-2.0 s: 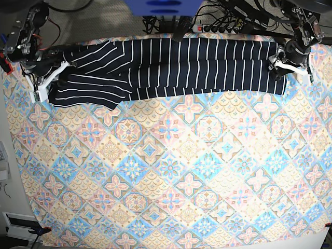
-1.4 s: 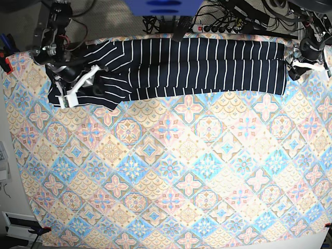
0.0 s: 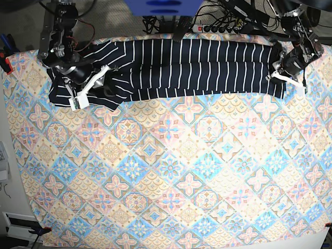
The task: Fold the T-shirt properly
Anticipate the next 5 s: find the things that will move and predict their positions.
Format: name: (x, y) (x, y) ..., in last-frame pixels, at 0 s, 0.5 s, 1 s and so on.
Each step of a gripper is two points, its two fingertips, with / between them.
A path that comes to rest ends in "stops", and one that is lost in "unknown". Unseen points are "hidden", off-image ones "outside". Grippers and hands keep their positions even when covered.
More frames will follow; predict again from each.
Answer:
navy T-shirt with white stripes: (166, 71) (187, 77) (185, 78) (178, 77) (171, 77) (168, 77) (168, 77) (168, 77) (173, 77) (178, 77) (179, 77)
robot's left gripper: (274, 77)/(273, 78) (302, 91)/(300, 92) (259, 88)/(258, 88) (232, 90)/(230, 90) (213, 86)/(211, 87) (222, 93)/(216, 94) (270, 88)/(259, 89) (259, 76)/(244, 79) (248, 78)/(238, 80) (258, 76)/(256, 77) (262, 77)/(260, 78)
robot's right gripper: (114, 87)/(107, 89) (119, 85)/(111, 87) (117, 86)/(110, 88) (117, 86)/(109, 88) (114, 89)/(107, 91) (114, 88)/(107, 90) (115, 88)/(108, 90) (116, 90)/(108, 92) (115, 90)/(107, 92) (111, 86)/(104, 88) (116, 81)/(99, 85)

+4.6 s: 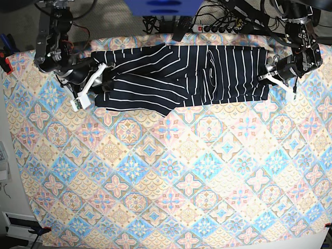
navy T-shirt with white stripes: (179, 77) (179, 77) (179, 77) (180, 77) (179, 78) (170, 87) (163, 93) stops
robot's left gripper: (261, 77)/(259, 78) (262, 77)/(260, 78) (262, 78)/(260, 78) (262, 78)/(260, 78) (263, 79)/(261, 80) (249, 86)/(247, 87) (241, 90)/(240, 91) stops
robot's right gripper: (111, 81)/(103, 84) (117, 79)/(99, 82) (117, 79)/(101, 80) (116, 78)/(112, 78) (117, 75)/(116, 75) (101, 92)/(100, 92) (97, 98)/(91, 98) (97, 95)/(80, 94) (103, 94)/(86, 95) (105, 91)/(89, 91) (114, 89)/(102, 90)

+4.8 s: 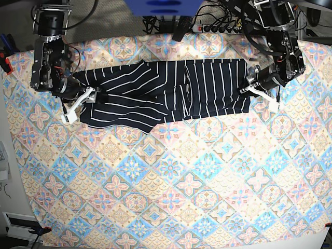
navy T-shirt with white stripes: (162, 93) (168, 93) (171, 98) (197, 96) (189, 96) (170, 97) (174, 98) (179, 99) stops
robot's left gripper: (241, 90)/(240, 91) (242, 90)/(240, 91) (238, 90)/(236, 91) (237, 92)/(235, 93) (229, 94)/(227, 95) (213, 95)/(211, 96) (214, 95)/(212, 96) stops
robot's right gripper: (108, 90)/(92, 90) (115, 88)/(112, 88) (119, 100)/(117, 100) (168, 94)/(166, 95) (162, 93)/(161, 95) (133, 97)/(131, 99) (156, 94)/(154, 96) (177, 98)/(175, 100) (177, 97)/(171, 103) (168, 101)/(158, 110) (126, 116)/(120, 120)

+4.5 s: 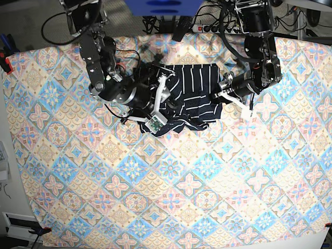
navy T-shirt with white stripes: (178, 98) (179, 98) (181, 98) (182, 98) (183, 98) (182, 98) (182, 97) (182, 97) (180, 97) (177, 98) (175, 105)
robot's left gripper: (216, 95)/(212, 97) (216, 95)/(212, 97) (216, 95)/(212, 97) (234, 99)/(230, 100) (246, 99)/(242, 101) (224, 96)/(219, 96) (227, 80)/(222, 79) (218, 80)/(213, 79) (210, 64)/(209, 63) (210, 90)/(210, 90) (205, 121)/(205, 121)
robot's right gripper: (168, 101)/(158, 110) (126, 116)/(120, 120) (166, 93)/(162, 97) (179, 98)/(174, 102) (179, 106)/(175, 110) (175, 111)/(170, 114) (177, 131)/(172, 135) (171, 129)/(167, 133) (160, 124)/(159, 126) (134, 108)/(133, 109) (122, 103)/(120, 104)

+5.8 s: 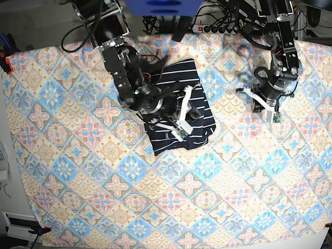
navy T-shirt with white stripes: (173, 108) (173, 108) (151, 124) (113, 142) (106, 145) stops
robot's left gripper: (253, 107)/(252, 107) (256, 100)/(256, 100) (257, 101)/(256, 101) (256, 102)/(255, 102) (256, 102)/(255, 102) (251, 96)/(251, 96) (251, 96)/(251, 96) (251, 96)/(250, 96) (255, 70)/(255, 70) (264, 38)/(263, 38) (258, 9)/(258, 9)
robot's right gripper: (193, 109)/(192, 110) (201, 85)/(199, 86) (169, 106)/(168, 107) (122, 131)/(120, 131) (125, 126)/(123, 127) (116, 148)/(115, 148) (123, 141)/(121, 142) (130, 133)/(128, 134) (97, 96)/(95, 96) (94, 38)/(94, 38) (89, 6)/(88, 6)

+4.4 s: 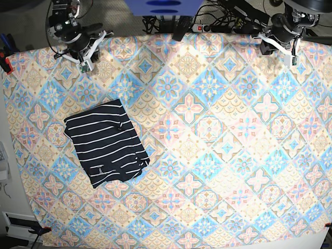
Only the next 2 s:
robot's left gripper: (263, 48)/(263, 48) (260, 18)/(260, 18) outside outside outside
robot's right gripper: (94, 53)/(93, 54) (90, 12)/(90, 12) outside outside outside

